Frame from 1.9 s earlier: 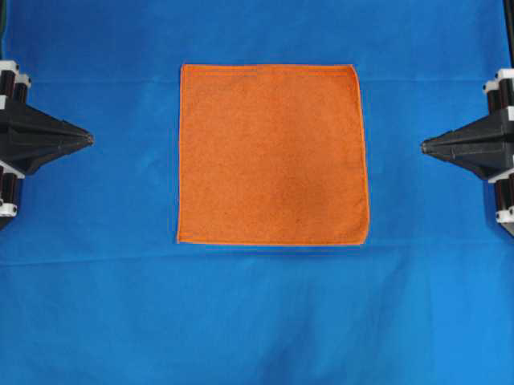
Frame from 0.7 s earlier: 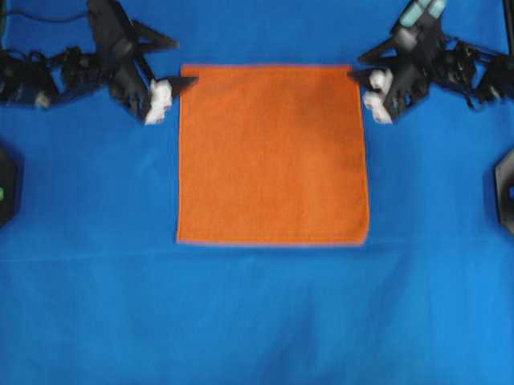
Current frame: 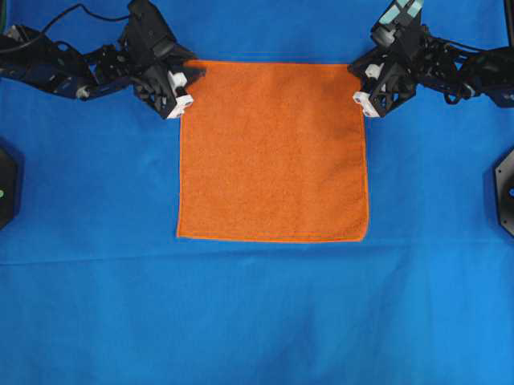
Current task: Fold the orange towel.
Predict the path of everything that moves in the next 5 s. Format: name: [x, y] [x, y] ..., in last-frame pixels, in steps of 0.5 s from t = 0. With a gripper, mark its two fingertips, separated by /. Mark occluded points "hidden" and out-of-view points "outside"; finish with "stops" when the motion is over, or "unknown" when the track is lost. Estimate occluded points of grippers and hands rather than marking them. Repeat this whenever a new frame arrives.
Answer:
orange towel: [272, 152] [272, 152] [272, 153] [273, 172] [273, 191] [273, 196] [272, 197] [272, 199] [272, 199] [273, 196] [273, 193]
robot's left gripper: [198, 60]/[205, 73] [200, 71]/[202, 74] [200, 68]/[201, 71] [195, 119]/[196, 123] [193, 197]/[193, 201] [196, 220]/[196, 223] [196, 203]/[195, 242] [191, 168]/[191, 206] [191, 149]/[195, 184] [189, 142]/[194, 167] [191, 155]/[192, 159]
robot's right gripper: [347, 72]/[355, 61] [346, 71]/[354, 60] [347, 61]/[355, 50] [351, 116]/[357, 103] [364, 194]/[366, 180] [360, 215]/[362, 201] [359, 240]/[363, 203] [360, 200]/[366, 158] [351, 172]/[363, 133] [350, 169]/[363, 135] [353, 159]/[358, 146]

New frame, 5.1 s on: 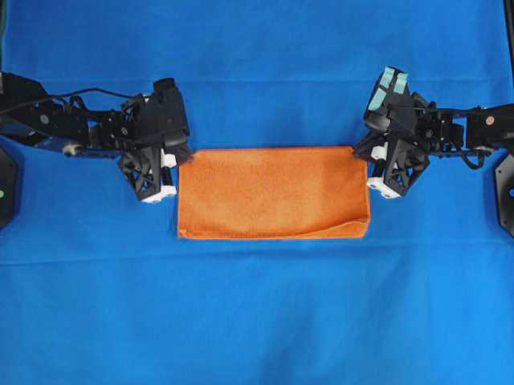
orange towel: [273, 193] [273, 161] [276, 144] [296, 140] [292, 116] [294, 116] [325, 122] [355, 128] [303, 146] [292, 144] [279, 146]
robot's left gripper: [191, 155]/[192, 159] [183, 132]/[184, 136] [181, 126]/[182, 131] [221, 178]/[221, 183] [293, 199]/[292, 204] [312, 201]/[311, 207] [374, 207]/[374, 212] [373, 216]/[372, 222] [288, 227]/[287, 232] [273, 229]/[273, 234] [279, 207]/[274, 250]
robot's right gripper: [353, 159]/[357, 146] [363, 133]/[368, 119] [369, 123]/[375, 108] [354, 71]/[362, 57] [297, 15]/[305, 1] [286, 9]/outside [341, 17]/[350, 2] [349, 27]/[358, 13] [276, 49]/[282, 34] [267, 49]/[273, 34] [264, 63]/[281, 22]

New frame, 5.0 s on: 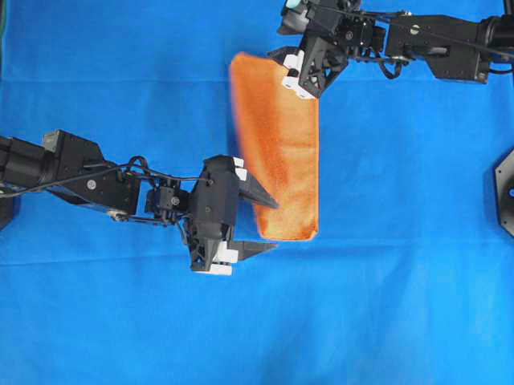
orange towel: [279, 146] [271, 149] [270, 149] [270, 149] [270, 149] [270, 149] [271, 149] [271, 149] [271, 144] [269, 131] [270, 140]
robot's left gripper: [279, 207]/[274, 250] [249, 189]/[244, 232] [178, 116]/[181, 159] [148, 108]/[151, 153] [181, 74]/[190, 116] [232, 43]/[248, 80] [238, 54]/[252, 82] [243, 67]/[245, 71] [243, 57]/[245, 61] [237, 38]/[239, 42] [235, 65]/[236, 69]
robot's right gripper: [264, 63]/[281, 22] [286, 68]/[302, 28] [347, 113]/[359, 67] [364, 135]/[373, 89] [340, 98]/[354, 55] [308, 77]/[326, 43] [302, 84]/[318, 54] [304, 75]/[310, 63] [305, 70]/[311, 58] [305, 49]/[312, 37] [306, 69]/[312, 55]

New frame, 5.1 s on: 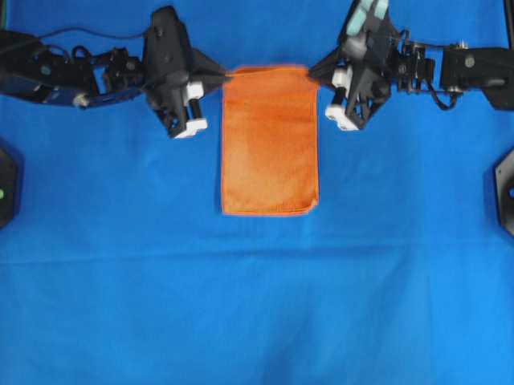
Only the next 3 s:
orange towel: [270, 141] [269, 164] [269, 170] stops
robot's left gripper: [233, 74]/[234, 78] [228, 166]/[228, 170] [227, 193]/[226, 198] [228, 191]/[227, 204] [205, 174]/[201, 212] [140, 151]/[135, 194] [78, 140]/[73, 182]
robot's right gripper: [305, 79]/[311, 65] [308, 155]/[311, 140] [310, 185]/[312, 171] [308, 193]/[312, 169] [320, 202]/[324, 158] [384, 174]/[388, 122] [433, 180]/[433, 129]

